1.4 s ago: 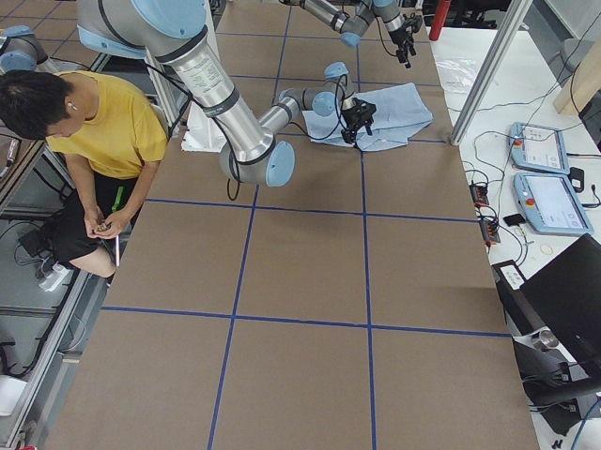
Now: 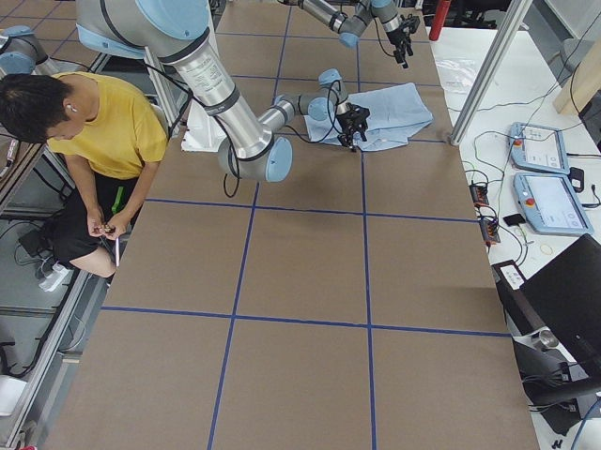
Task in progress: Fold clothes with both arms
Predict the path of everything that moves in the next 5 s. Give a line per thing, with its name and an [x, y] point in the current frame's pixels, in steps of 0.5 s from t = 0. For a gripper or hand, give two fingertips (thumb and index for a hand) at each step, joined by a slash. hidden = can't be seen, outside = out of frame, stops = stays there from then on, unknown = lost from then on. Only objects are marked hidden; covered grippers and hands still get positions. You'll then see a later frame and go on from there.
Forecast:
light blue shirt: [373, 117] [373, 117] [373, 117] [371, 120] [368, 123] [361, 132] [355, 140] stops
hand on the right: [106, 228]/[102, 234] [106, 227]/[103, 235] [106, 227]/[103, 235] [106, 227]/[103, 235] [106, 227]/[102, 235] [101, 223]/[98, 233] [93, 202]/[90, 208] [85, 162]/[79, 158] [77, 122]/[68, 108] [75, 109]/[65, 92] [77, 110]/[68, 93]
robot's left gripper: [411, 57]/[406, 69] [409, 58]/[404, 69] [409, 58]/[404, 69] [409, 58]/[404, 69] [409, 58]/[403, 70] [405, 63]/[400, 73] [396, 69]/[391, 79] [392, 73]/[387, 82] stops
robot's right gripper: [364, 142]/[354, 151] [365, 141]/[355, 151] [364, 139]/[355, 149] [360, 145]/[360, 146] [359, 145]/[358, 145] [341, 152]/[341, 153] [335, 157]/[335, 157] [339, 136]/[333, 147] [324, 128]/[320, 137] [336, 109]/[334, 119] [352, 104]/[353, 118]

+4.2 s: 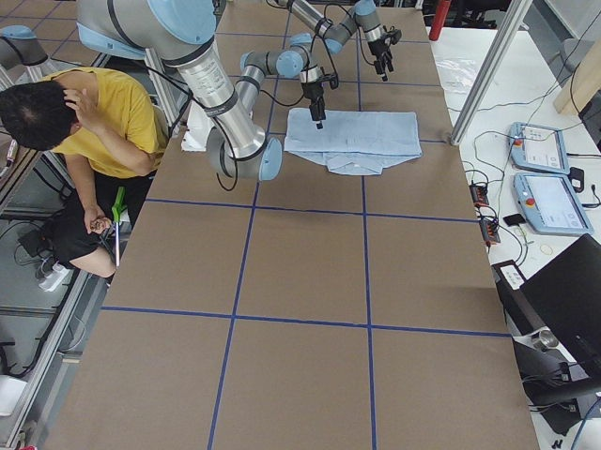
robot's right gripper: [324, 121]/[321, 130] [345, 103]/[343, 115] [347, 112]/[351, 124] [326, 124]/[335, 130] [315, 128]/[324, 133] [308, 132]/[318, 137] [305, 136]/[314, 141] [306, 141]/[315, 144] [309, 145]/[317, 148] [313, 144]/[313, 144] [315, 144]/[316, 144]

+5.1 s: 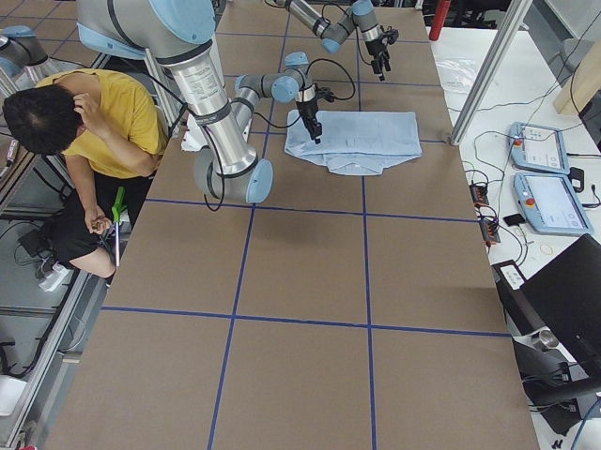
hand on the right: [81, 113]/[73, 98] [78, 109]/[68, 94] [78, 108]/[68, 93] [77, 106]/[69, 91] [77, 105]/[69, 90] [77, 104]/[68, 88] [76, 102]/[67, 86] [80, 106]/[72, 91] [80, 106]/[72, 91] [77, 101]/[68, 87] [80, 105]/[71, 91]
robot's right gripper: [315, 141]/[317, 143] [310, 131]/[318, 137] [305, 135]/[313, 141] [304, 140]/[308, 142] [311, 138]/[311, 139] [305, 153]/[305, 153] [301, 154]/[300, 161] [319, 139]/[321, 151] [320, 143]/[327, 151] [317, 150]/[325, 156] [337, 162]/[347, 167]

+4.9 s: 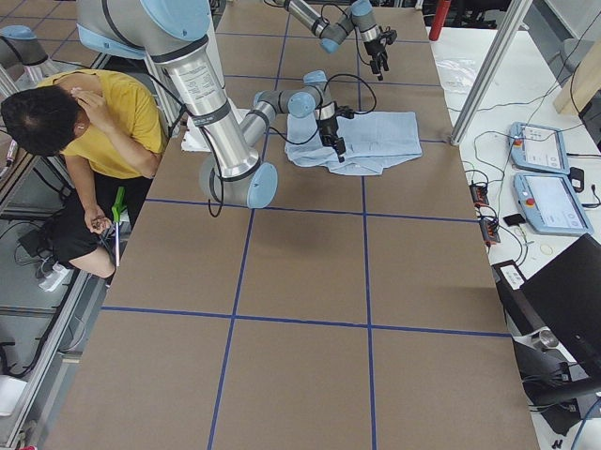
hand on the right: [80, 105]/[71, 91] [79, 105]/[71, 91] [79, 104]/[71, 91] [76, 101]/[66, 88] [72, 97]/[60, 82] [77, 103]/[69, 91] [70, 97]/[60, 86] [63, 93]/[53, 82] [74, 107]/[68, 90] [82, 144]/[75, 137] [86, 180]/[78, 186]
robot's right gripper: [332, 157]/[341, 162] [337, 179]/[347, 186] [338, 157]/[345, 167] [357, 133]/[363, 142] [360, 135]/[369, 141] [353, 144]/[360, 147] [359, 147]/[364, 148] [361, 147]/[366, 149] [359, 147]/[364, 149] [361, 150]/[361, 150] [369, 155]/[369, 155]

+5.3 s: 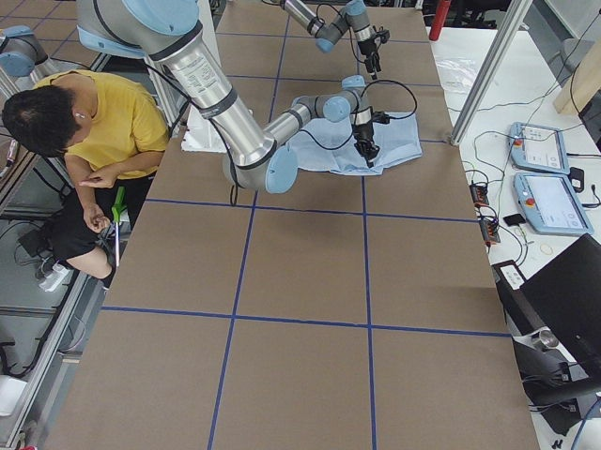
hand on the right: [87, 179]/[79, 184] [88, 178]/[81, 182] [89, 179]/[81, 183] [89, 180]/[81, 185] [94, 182]/[88, 187] [103, 186]/[100, 190] outside [131, 201]/[129, 209] [114, 171]/[109, 172] [91, 132]/[84, 124] [75, 104]/[65, 90]
robot's left gripper: [379, 73]/[375, 80] [379, 73]/[375, 80] [375, 73]/[371, 79] [345, 88]/[341, 93] [311, 103]/[309, 110] [302, 109]/[299, 117] [301, 114]/[301, 116] [303, 113]/[303, 113] stops
robot's right gripper: [370, 167]/[370, 167] [366, 176]/[367, 177] [366, 153]/[371, 162] [352, 143]/[353, 162] [346, 144]/[344, 164] [346, 143]/[344, 163] [345, 143]/[343, 163] [333, 136]/[326, 156] [308, 140]/[295, 153] [298, 138]/[283, 149] [298, 138]/[283, 149]

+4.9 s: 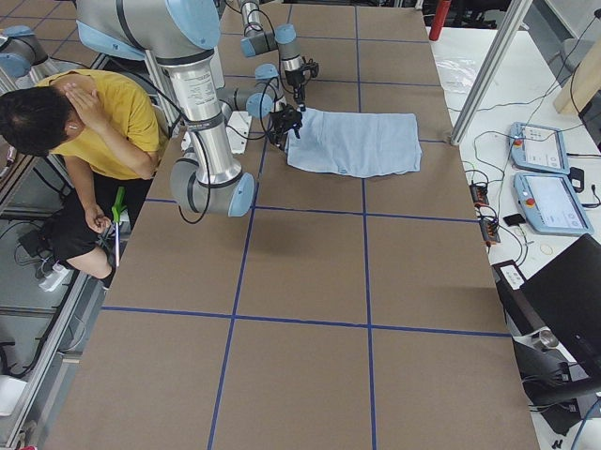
light blue shirt: [354, 143] [354, 143] [354, 143] [352, 143] [344, 140] [335, 137] [334, 135] [342, 135] [351, 135] stops
hand on the left: [106, 219]/[100, 229] [106, 219]/[100, 229] [106, 219]/[100, 229] [106, 219]/[100, 229] [106, 219]/[100, 229] [106, 219]/[100, 229] [106, 218]/[100, 227] [106, 215]/[100, 223] [106, 212]/[100, 220] [113, 197]/[108, 205] [120, 181]/[118, 190]
hand on the right: [74, 103]/[65, 88] [76, 107]/[67, 94] [70, 102]/[60, 91] [64, 95]/[53, 86] [71, 100]/[63, 90] [78, 106]/[73, 94] [87, 131]/[84, 122] [101, 183]/[97, 181] [114, 234]/[110, 239] [122, 231]/[118, 237] [130, 223]/[127, 232]
robot's left gripper: [304, 112]/[304, 112] [304, 111]/[304, 111] [304, 111]/[304, 111] [304, 111]/[304, 111] [303, 109]/[303, 109] [297, 97]/[297, 97] [291, 78]/[291, 78] [332, 78]/[332, 78] [366, 92]/[366, 92] [377, 105]/[377, 105] [383, 95]/[381, 101]
robot's right gripper: [297, 139]/[282, 149] [300, 139]/[285, 149] [300, 142]/[289, 149] [301, 144]/[295, 148] [304, 143]/[304, 144] [295, 126]/[294, 127] [290, 114]/[290, 115] [320, 113]/[320, 113] [358, 120]/[358, 120] [384, 128]/[382, 131] [395, 116]/[386, 129]

